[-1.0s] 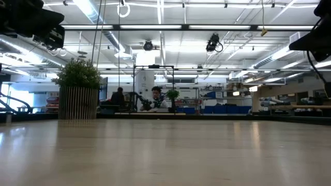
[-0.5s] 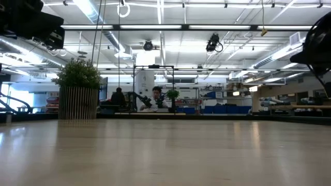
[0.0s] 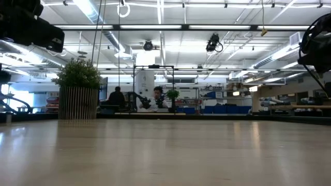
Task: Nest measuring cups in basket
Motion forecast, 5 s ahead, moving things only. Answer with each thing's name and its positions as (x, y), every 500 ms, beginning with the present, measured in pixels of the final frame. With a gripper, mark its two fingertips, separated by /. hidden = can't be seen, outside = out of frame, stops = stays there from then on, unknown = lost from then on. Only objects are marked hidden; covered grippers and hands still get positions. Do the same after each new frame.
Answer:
robot's left gripper: (61, 32)/(60, 32) (65, 36)/(64, 35) (66, 36)/(65, 35) (66, 36)/(65, 35) (66, 36)/(65, 35) (66, 35)/(65, 35) (66, 36)/(65, 35) (66, 36)/(66, 35) stops
robot's right gripper: (300, 59)/(299, 59) (319, 80)/(319, 80) (321, 79)/(321, 80) (296, 40)/(295, 41) (288, 49)/(288, 50) (277, 49)/(277, 50) (272, 54)/(272, 54) (266, 33)/(266, 33) (269, 31)/(270, 31) (266, 31)/(265, 31) (261, 42)/(261, 43)

